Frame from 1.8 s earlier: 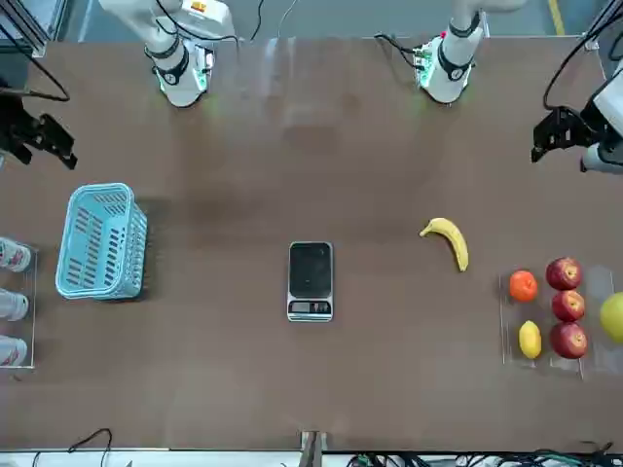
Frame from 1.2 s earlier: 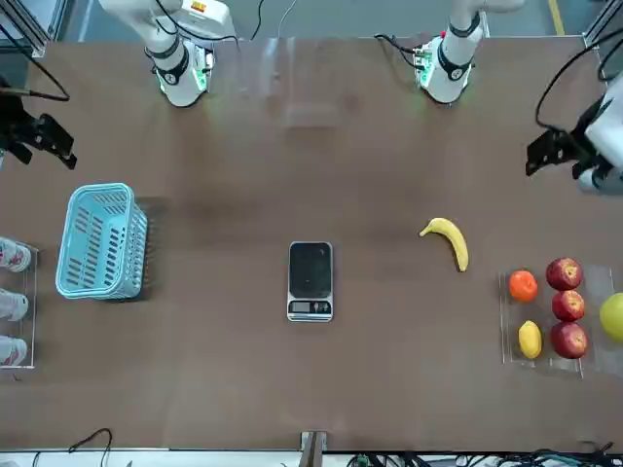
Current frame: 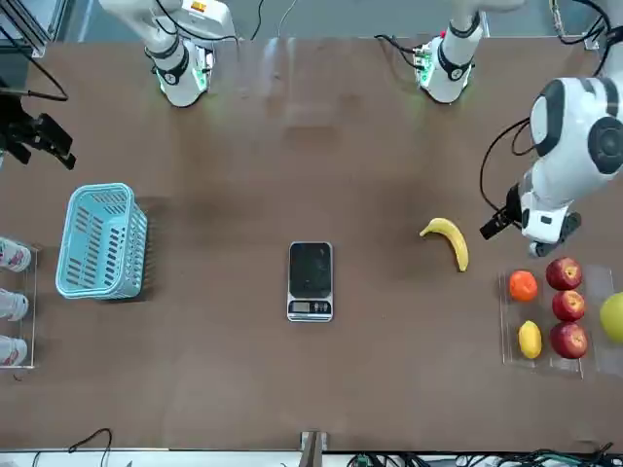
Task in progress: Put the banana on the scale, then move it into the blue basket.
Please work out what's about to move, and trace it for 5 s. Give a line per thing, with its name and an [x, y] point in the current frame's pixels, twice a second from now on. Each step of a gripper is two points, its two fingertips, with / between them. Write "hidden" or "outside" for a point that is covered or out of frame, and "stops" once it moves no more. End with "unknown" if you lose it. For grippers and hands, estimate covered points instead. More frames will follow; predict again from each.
yellow banana: [451, 238] [451, 238] [451, 238] [450, 239] [448, 244] [453, 246] [404, 254] [358, 260] [321, 259] [311, 260] [311, 263]
right gripper: [485, 236]/[522, 238] [460, 242]/[490, 246] [449, 244]/[472, 245] [445, 246]/[467, 242] [446, 246]/[459, 240] [450, 248]/[463, 242] [399, 257]/[414, 251] [352, 263]/[367, 258] [315, 262]/[330, 256] [306, 262]/[320, 257] [306, 265]/[320, 260]

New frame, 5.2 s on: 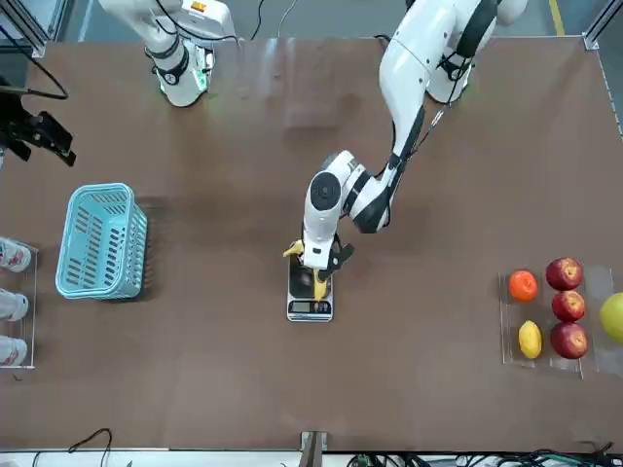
left gripper: [72, 164]/[26, 160] [72, 164]/[26, 160] [77, 164]/[32, 160] [108, 161]/[63, 161] [207, 156]/[164, 170] [285, 187]/[246, 207] [302, 216]/[270, 231] [319, 245]/[293, 255] [323, 255]/[300, 264] [323, 260]/[302, 269] [322, 262]/[305, 270]
right gripper: [306, 267]/[320, 262] [304, 270]/[326, 264] [320, 271]/[347, 269] [369, 267]/[402, 268] [459, 247]/[500, 247] [523, 210]/[568, 209] [527, 198]/[573, 198] [532, 187]/[578, 188] [530, 186]/[576, 187] stops

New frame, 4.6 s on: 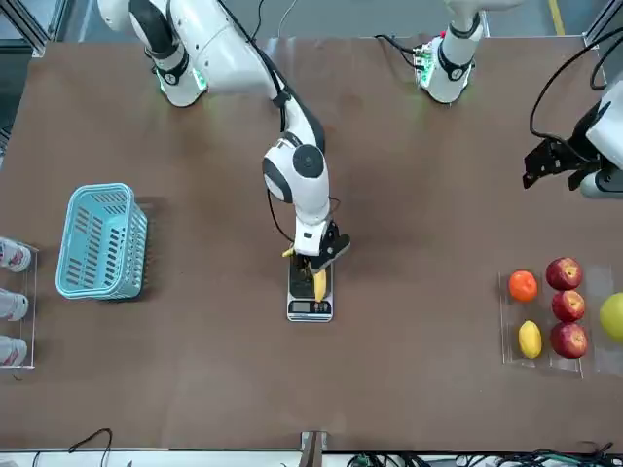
yellow banana: [311, 266] [312, 266] [312, 267] [312, 272] [257, 286] [141, 288] [72, 255] [80, 244] [101, 242] [123, 243] [126, 240]
left gripper: [323, 261]/[303, 270] [322, 262]/[305, 270] [320, 264]/[308, 270] [321, 270]/[308, 276] [268, 284]/[253, 290] [154, 282]/[139, 288] [84, 250]/[70, 256] [91, 241]/[76, 247] [103, 240]/[81, 251] [102, 244]/[68, 263] [102, 253]/[62, 265]

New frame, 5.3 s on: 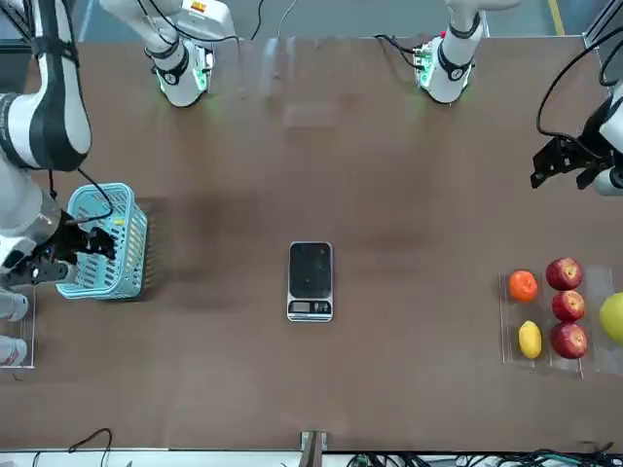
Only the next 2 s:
left gripper: [113, 258]/[72, 270] [72, 211]/[24, 217] [62, 194]/[13, 198] [68, 193]/[22, 198] [69, 188]/[22, 193]

